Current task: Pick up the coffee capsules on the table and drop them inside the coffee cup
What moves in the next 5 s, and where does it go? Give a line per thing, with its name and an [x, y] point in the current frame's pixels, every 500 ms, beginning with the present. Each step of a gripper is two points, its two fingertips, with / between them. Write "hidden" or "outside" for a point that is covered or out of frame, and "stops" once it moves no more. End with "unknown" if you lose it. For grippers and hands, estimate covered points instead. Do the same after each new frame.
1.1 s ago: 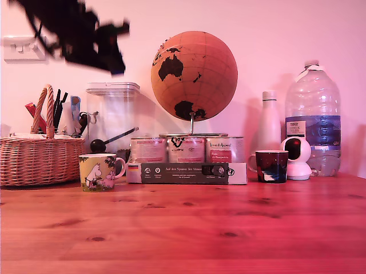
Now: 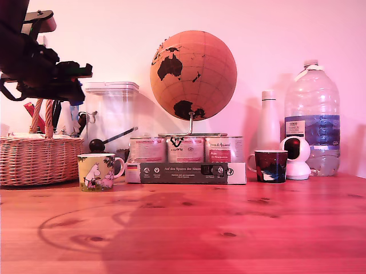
blue coffee capsule: [77, 99] [70, 107] [86, 127] [97, 135] [99, 143] [97, 146] hidden hidden hidden hidden hidden
gripper: [70, 98]/[81, 97] [64, 109]/[75, 108] [82, 129]/[92, 128] [95, 130]/[105, 129] [96, 145]/[106, 144] [92, 148]/[102, 147] [86, 149]/[107, 146] [83, 149]/[109, 146] [93, 136]/[100, 135] [101, 111]/[101, 111] [96, 106]/[96, 106]

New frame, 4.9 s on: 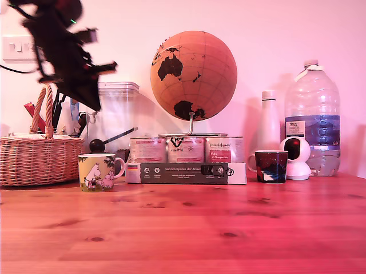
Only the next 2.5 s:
gripper: [99, 110]/[99, 110] [83, 89]/[83, 89] [53, 107]/[53, 107] [16, 134]/[16, 134] outside outside

